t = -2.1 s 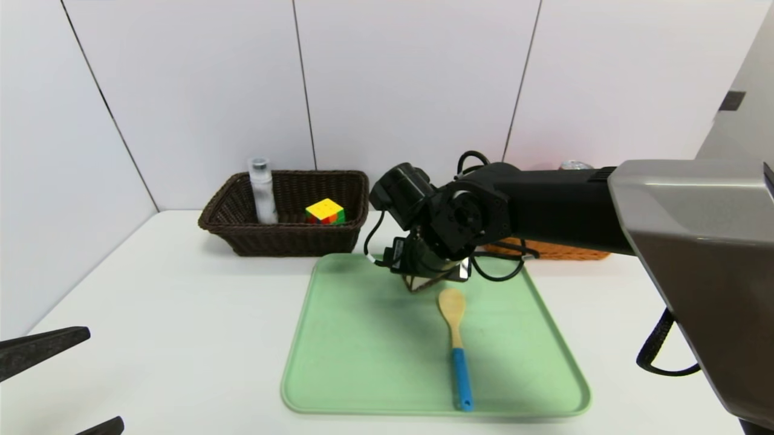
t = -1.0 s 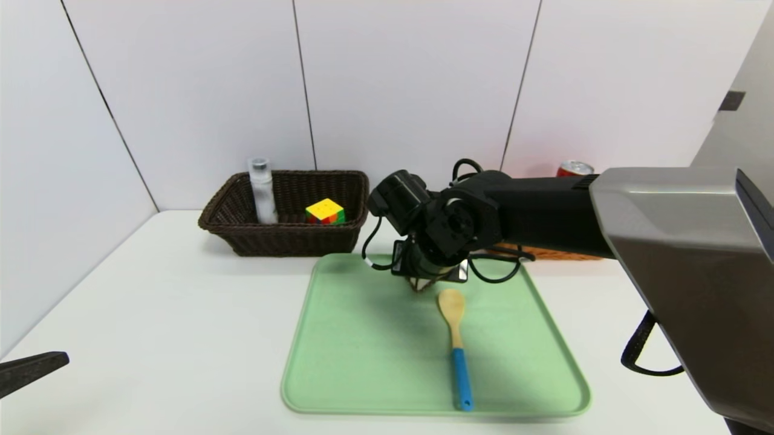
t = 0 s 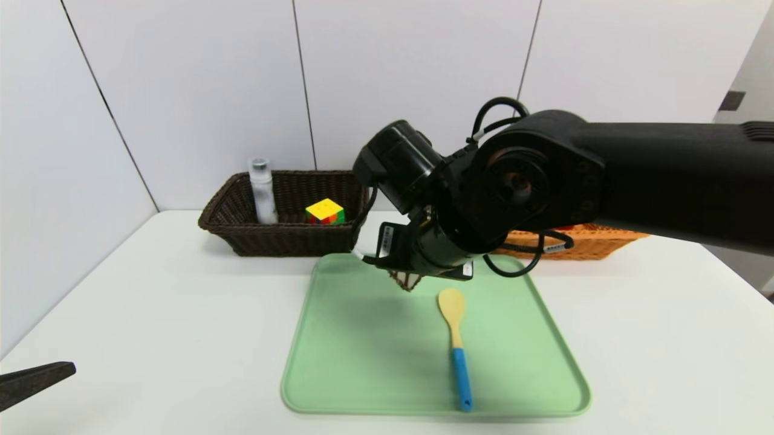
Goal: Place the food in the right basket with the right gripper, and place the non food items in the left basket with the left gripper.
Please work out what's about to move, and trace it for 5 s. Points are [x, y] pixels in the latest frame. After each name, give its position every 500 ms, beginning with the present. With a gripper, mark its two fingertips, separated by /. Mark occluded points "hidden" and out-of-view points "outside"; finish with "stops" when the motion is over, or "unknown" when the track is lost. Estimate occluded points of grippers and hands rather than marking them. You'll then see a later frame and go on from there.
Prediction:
chocolate cake slice: [408, 271] [387, 201] [454, 143] [500, 163] [512, 189] [513, 207] [510, 214] stops
left gripper: [75, 367]/[110, 434] [85, 375]/[122, 434] [93, 366]/[132, 434] [101, 359]/[141, 434] [99, 347]/[141, 431] [101, 329]/[143, 406] [104, 330]/[146, 407] [107, 331]/[151, 407] [116, 326]/[161, 399] [228, 285]/[255, 324] [347, 252]/[354, 259]
right gripper: [389, 265]/[428, 273] [370, 189]/[408, 203] [442, 128]/[471, 147] [489, 151]/[515, 166] [499, 182]/[527, 192] [498, 202]/[528, 211] [497, 209]/[527, 216] [491, 208]/[533, 219] [499, 164]/[544, 176] [588, 169]/[613, 176] [684, 187]/[690, 190]

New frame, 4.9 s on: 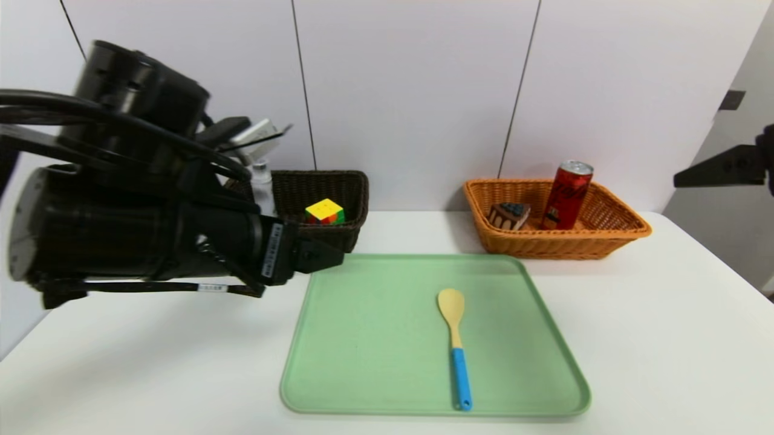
left gripper: [337, 250]/[345, 257] [409, 263]/[418, 272] [426, 304]/[469, 306] [426, 319]/[485, 327] [430, 331]/[494, 340] [436, 348]/[495, 356] [438, 354]/[493, 360] [444, 357]/[482, 361] [452, 359]/[468, 360] stops
right gripper: [674, 180]/[680, 182] [753, 234]/[761, 238] [700, 264]/[706, 267] [674, 287]/[679, 291] [670, 289]/[675, 293] [673, 295]/[678, 299] [677, 303]/[682, 307] stops

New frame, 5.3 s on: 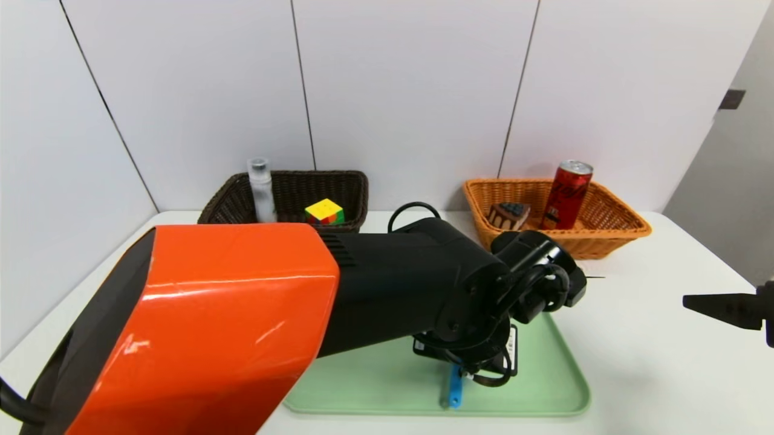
wooden spoon with blue handle: [458, 344] [431, 272] [395, 220] [345, 200] [313, 194] [310, 204] [302, 215] [298, 217] [295, 222] stops
left gripper: [452, 356]/[466, 358] [424, 276]/[438, 278] [388, 220]/[401, 221] [338, 202]/[350, 200] [307, 196]/[318, 193] [305, 207]/[316, 202] [294, 217]/[324, 199] [283, 172]/[319, 155] [285, 146]/[295, 144] outside outside
right gripper: [682, 300]/[687, 303] [680, 292]/[685, 296] [676, 287]/[681, 291] [669, 286]/[674, 290] [664, 287]/[669, 291] [661, 290]/[666, 294] [660, 291]/[665, 295] [663, 286]/[668, 289] [687, 312]/[692, 317] outside outside

